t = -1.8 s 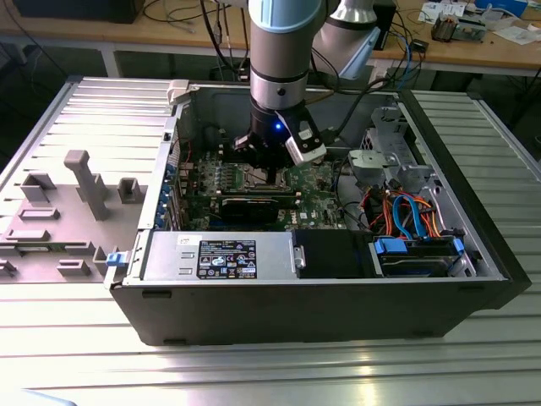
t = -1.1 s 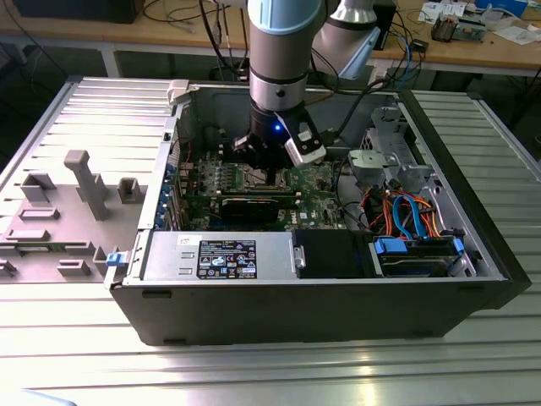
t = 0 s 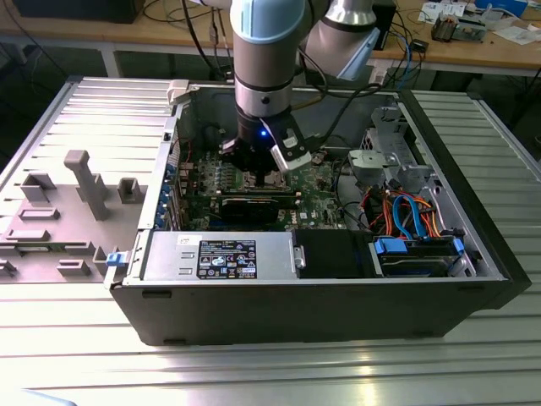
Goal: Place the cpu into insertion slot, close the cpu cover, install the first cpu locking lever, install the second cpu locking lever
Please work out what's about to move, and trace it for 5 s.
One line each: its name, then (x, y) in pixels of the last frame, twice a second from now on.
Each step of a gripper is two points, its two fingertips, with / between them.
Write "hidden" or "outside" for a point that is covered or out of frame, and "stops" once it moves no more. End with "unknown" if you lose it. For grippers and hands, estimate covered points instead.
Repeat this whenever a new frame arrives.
gripper: (261, 188)/(261, 188) (260, 188)/(260, 188) (260, 188)/(260, 188) (260, 188)/(260, 188) (260, 187)/(260, 187) (258, 186)/(258, 186) (257, 189)/(257, 189) (253, 188)/(253, 188) (249, 189)/(249, 189) (245, 192)/(245, 192) (244, 194)/(243, 194)

